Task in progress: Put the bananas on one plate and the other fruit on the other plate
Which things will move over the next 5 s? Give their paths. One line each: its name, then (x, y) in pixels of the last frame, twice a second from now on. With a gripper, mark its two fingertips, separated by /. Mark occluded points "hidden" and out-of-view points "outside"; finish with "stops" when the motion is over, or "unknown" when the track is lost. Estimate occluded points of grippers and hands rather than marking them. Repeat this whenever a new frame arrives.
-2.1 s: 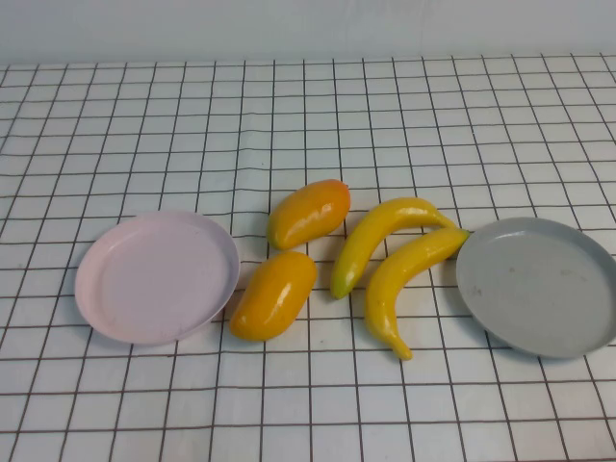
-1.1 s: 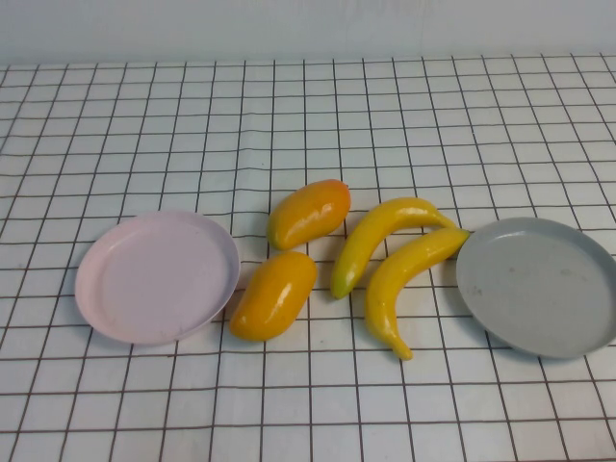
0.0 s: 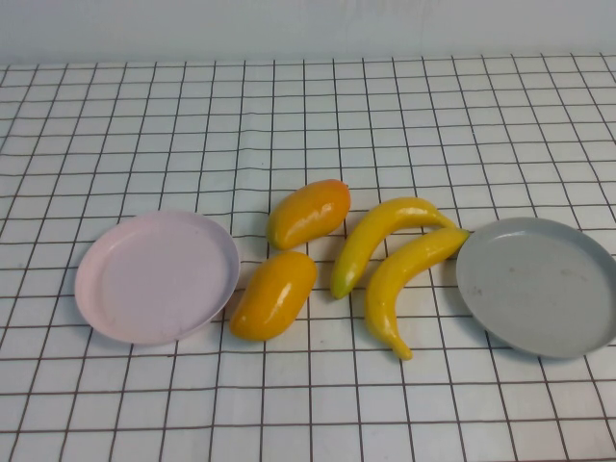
orange-yellow mango: (274, 296) (274, 296) (274, 296) (280, 299) (259, 259) (219, 211) (185, 239) (151, 268) (138, 280) (139, 281) (131, 285)
mango with green tip: (308, 214) (308, 214) (308, 214) (308, 214) (308, 214) (308, 214) (308, 214) (308, 214) (285, 203) (247, 186) (232, 216)
robot's left gripper: outside (42, 369)/(42, 369) (191, 278)/(233, 317) (267, 267)/(314, 304) (258, 272)/(299, 298) (162, 204)/(208, 226) (112, 231)/(168, 254) (278, 182)/(316, 222) (294, 206)/(324, 235) (219, 182)/(257, 214) (154, 244)/(204, 264)

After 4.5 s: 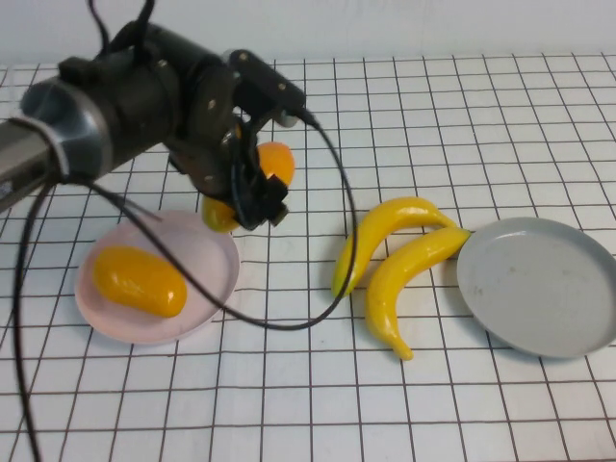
orange-yellow mango: (139, 281) (131, 285) (123, 289) (116, 292) stops
mango with green tip: (247, 186) (232, 216) (216, 246) (204, 269) stops
robot's left gripper: (219, 182)/(257, 214) (154, 244)/(204, 264) (162, 236)/(165, 237) (111, 208)/(112, 208) outside outside outside outside stops

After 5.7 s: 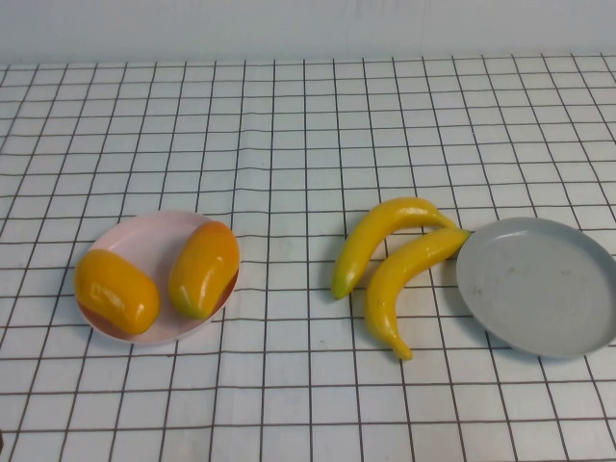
yellow banana: (400, 279) (400, 279) (400, 279) (408, 276) (449, 259) (489, 243) (520, 249) (552, 256) (550, 251) (530, 261) (526, 264)
yellow banana: (379, 234) (379, 234) (379, 234) (378, 233) (371, 228) (365, 223) (365, 223) (365, 223) (365, 223) (349, 218) (338, 162)
robot's right gripper: outside outside (520, 242)/(555, 238) (373, 307)/(407, 290) (371, 328)/(393, 316) (480, 291)/(506, 277) (589, 330)/outside (540, 275)/(584, 262) (361, 228)/(400, 221) (321, 247)/(355, 244) (322, 195)/(347, 191)

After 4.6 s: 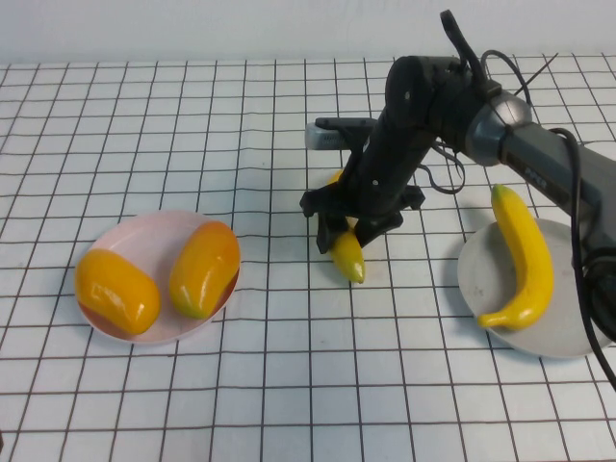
yellow banana: (345, 217) (369, 177) (525, 254) (596, 275) (583, 277) (573, 276) (567, 276) stops
robot's right gripper: (322, 247)/(353, 244) (331, 176)/(358, 170) (521, 312)/(555, 302) (595, 297)/outside (584, 294)/outside outside outside outside outside outside outside

